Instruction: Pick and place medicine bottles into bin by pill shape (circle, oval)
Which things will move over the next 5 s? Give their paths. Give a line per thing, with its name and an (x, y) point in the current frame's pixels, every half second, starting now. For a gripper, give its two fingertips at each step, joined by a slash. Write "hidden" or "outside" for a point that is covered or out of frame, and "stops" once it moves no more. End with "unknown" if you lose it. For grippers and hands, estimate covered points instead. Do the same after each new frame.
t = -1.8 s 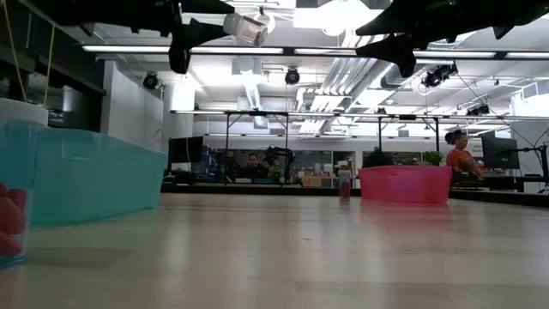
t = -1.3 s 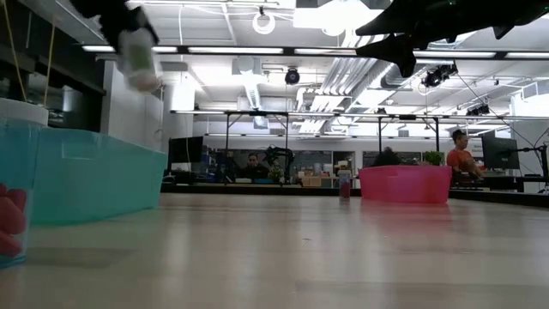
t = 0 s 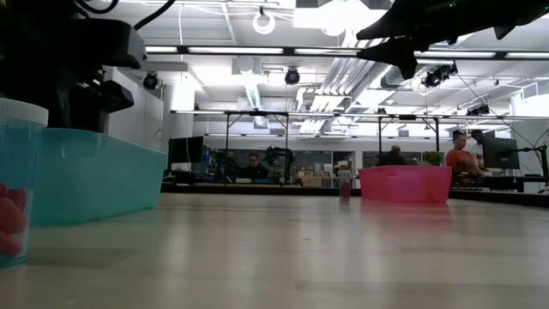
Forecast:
robot's left gripper: (113, 157)/(94, 154) (210, 45)/(207, 29) (232, 35)/(234, 10) (232, 35)/(233, 14) stops
robot's right gripper: (355, 40)/(356, 56) (355, 39)/(356, 55) (355, 39)/(356, 55) (355, 39)/(356, 55) (348, 48)/(353, 64) (340, 119)/(353, 122) (339, 157)/(353, 159) (336, 163)/(349, 164) (335, 162)/(349, 163) (335, 163)/(349, 164) (335, 174)/(350, 175)

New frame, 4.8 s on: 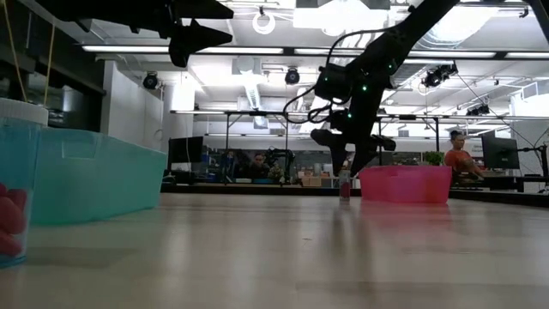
white-capped bottle of red pills: (345, 184) (345, 184) (343, 173) (308, 93) (284, 42) (277, 35) (276, 31) (276, 28) (274, 31) (271, 33) (269, 35)
robot's left gripper: (231, 37)/(233, 17) (231, 37)/(233, 17) (231, 37)/(233, 17) (231, 40)/(233, 21) (250, 48)/(254, 25) (251, 32)/(254, 10) (273, 44)/(275, 19) (280, 49)/(282, 26) (281, 44)/(282, 29) (281, 42)/(282, 32) (271, 48)/(272, 39)
robot's right gripper: (336, 174)/(350, 175) (337, 174)/(349, 175) (337, 162)/(345, 163) (311, 67)/(315, 74) (284, 28)/(286, 40) (282, 22)/(283, 35) (280, 14)/(281, 28) (281, 11)/(281, 25) (280, 12)/(281, 26) (280, 12)/(281, 26) (283, 4)/(285, 26)

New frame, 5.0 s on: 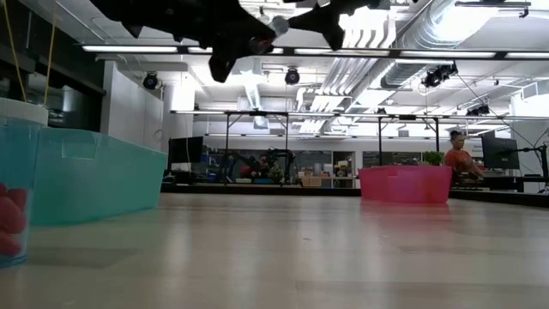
white-capped bottle of red pills: (269, 35) (214, 21) (160, 6) (130, 40) (100, 74) hidden hidden hidden hidden hidden hidden
robot's left gripper: (271, 48)/(272, 39) outside (182, 17)/(180, 4) (133, 66)/(120, 57) (113, 110)/(101, 101) (79, 138)/(69, 133) (79, 180)/(66, 181) (81, 180)/(65, 182) (86, 138)/(62, 129) outside outside
robot's right gripper: (283, 4)/(285, 26) outside/(307, 10) outside/(309, 15) (308, 4)/(312, 23) (310, 13)/(315, 30) (311, 17)/(316, 34) (313, 19)/(317, 36) (313, 19)/(317, 36) (312, 18)/(317, 35) (318, 9)/(322, 27) (320, 5)/(323, 23)

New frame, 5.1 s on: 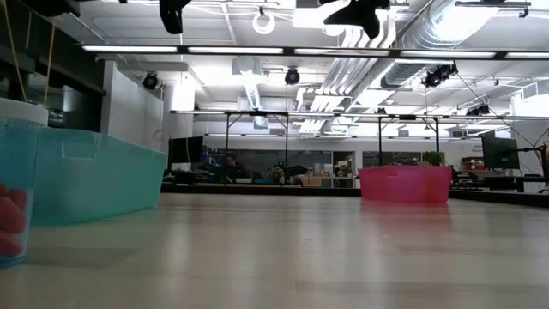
robot's right gripper: (320, 5)/(323, 23) (326, 4)/(329, 27) outside/(545, 28) outside outside outside outside (411, 38)/(417, 49) outside outside (275, 19)/(276, 33)

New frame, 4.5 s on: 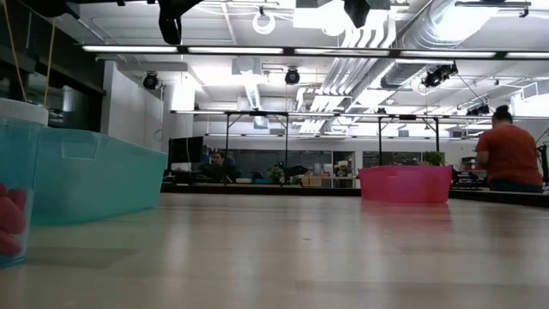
clear white-capped bottle of pink pills: hidden hidden (164, 81) (200, 69) (260, 50) (295, 59) (305, 62) (297, 62) (292, 62) (292, 62) (280, 60)
robot's left gripper: outside outside outside outside outside (249, 35)/(251, 19) (294, 67)/(297, 52) (295, 74)/(298, 58) (296, 72)/(298, 61) (296, 71)/(297, 62) (290, 74)/(292, 66)
robot's right gripper: outside (275, 19)/(276, 33) (211, 54)/(212, 67) (149, 82)/(153, 94) (268, 44)/(267, 54) (311, 28)/(311, 39) (310, 59)/(308, 68) (302, 50)/(299, 60) (301, 52)/(298, 61) (300, 52)/(298, 61) (302, 43)/(300, 61)

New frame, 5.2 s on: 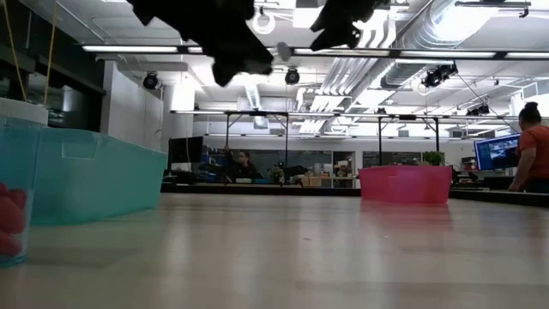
clear white-capped bottle of pink pills: (272, 58) (116, 15) (91, 82) hidden hidden hidden hidden hidden hidden hidden hidden
robot's left gripper: (270, 70)/(271, 63) (127, 38)/(119, 25) (98, 121)/(87, 113) (96, 171)/(85, 167) (116, 183)/(107, 183) (114, 185)/(100, 183) (192, 34)/(184, 11) outside outside stops
robot's right gripper: (312, 33)/(311, 51) (324, 40)/(327, 54) (325, 41)/(328, 55) (325, 44)/(328, 56) (324, 44)/(328, 56) (324, 44)/(328, 56) (327, 43)/(330, 56) (330, 25)/(332, 45) (320, 15)/(321, 41) (320, 15)/(319, 38) (322, 18)/(323, 42)

